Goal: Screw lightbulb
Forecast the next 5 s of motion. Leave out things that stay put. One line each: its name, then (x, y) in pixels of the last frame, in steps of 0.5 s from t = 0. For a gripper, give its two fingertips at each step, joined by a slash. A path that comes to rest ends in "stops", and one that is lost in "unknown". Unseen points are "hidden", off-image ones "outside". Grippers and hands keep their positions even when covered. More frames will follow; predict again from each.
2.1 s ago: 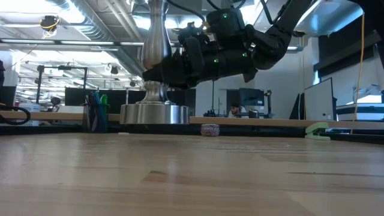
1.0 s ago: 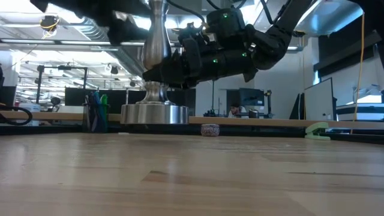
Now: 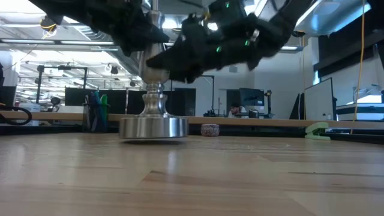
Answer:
robot's left gripper: (168, 47)/(169, 41) (166, 42)/(164, 33) (168, 46)/(165, 38) (167, 47)/(164, 39) (166, 48)/(164, 40) (166, 48)/(165, 40) (166, 46)/(165, 38) (166, 43)/(164, 36) (169, 48)/(170, 41) (172, 43)/(174, 38) (174, 43)/(176, 38)
robot's right gripper: (149, 64)/(152, 75) outside/(189, 5) outside outside outside outside outside outside outside outside outside

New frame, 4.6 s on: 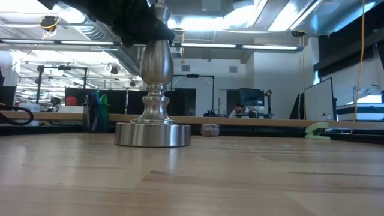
brushed metal lamp: (156, 84) (156, 84) (157, 84) (157, 84) (157, 84) (160, 84) (165, 84) (170, 83) (175, 82) (181, 81) (186, 80)
robot's left gripper: (174, 43)/(176, 39) (174, 44)/(176, 39) (173, 44)/(175, 39) (173, 44)/(175, 39) (173, 44)/(175, 39) (173, 44)/(175, 39) (174, 44)/(176, 39) (182, 45)/(185, 40) (196, 42)/(200, 38) (198, 40)/(202, 35) (197, 41)/(202, 35)

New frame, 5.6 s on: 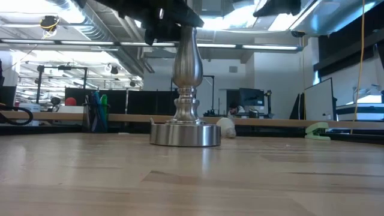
white lightbulb: (226, 128) (223, 127) (220, 127) (217, 127) (241, 86) (270, 17) hidden hidden hidden hidden hidden
robot's left gripper: (196, 40)/(204, 29) (175, 49)/(184, 35) (170, 56)/(178, 42) (171, 54)/(180, 40) (167, 49)/(174, 34) (155, 3)/outside outside outside outside outside outside
robot's right gripper: (245, 4)/(252, 21) (229, 82)/(244, 88) (221, 126)/(237, 128) (226, 138)/(232, 138) (251, 101)/(254, 101) (274, 18)/(273, 25) outside outside outside outside outside

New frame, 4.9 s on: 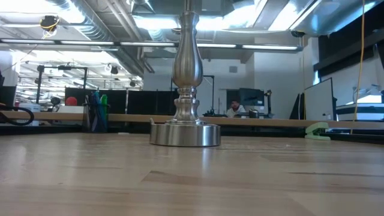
robot's right gripper: outside outside (234, 18)/(230, 37) (229, 67)/(223, 78) (226, 89)/(218, 97) (228, 89)/(219, 98) (228, 88)/(219, 98) (228, 90)/(219, 100) (235, 81)/(225, 90) (213, 105)/(205, 111) (180, 96)/(179, 103)

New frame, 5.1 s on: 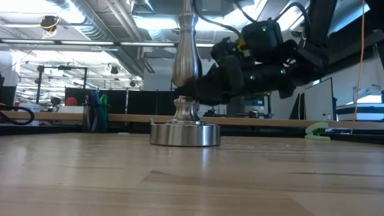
brushed metal lamp: (187, 85) (198, 74) (209, 63) (240, 33) (233, 26) (227, 19) (220, 23) (215, 39) (213, 45) (213, 44) (212, 41)
robot's right gripper: (177, 95)/(178, 101) (177, 93)/(178, 98) (202, 50)/(197, 60) (237, 0)/(223, 16) outside outside outside (201, 40)/(205, 45) (202, 49)/(207, 52) (202, 49)/(207, 53) (201, 44)/(205, 49)

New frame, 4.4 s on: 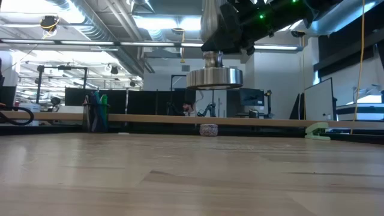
brushed metal lamp: (213, 45) (212, 42) (228, 31) (256, 15) (258, 14) (243, 22) (229, 30) (221, 40) (221, 43) (231, 35) (247, 21)
robot's right gripper: (202, 49)/(207, 53) (201, 48)/(206, 52) outside/(207, 4) outside outside outside/(215, 10) (214, 10)/(212, 20) (208, 38)/(211, 44) (209, 42)/(212, 46) (210, 42)/(212, 46) (211, 8)/(208, 17)

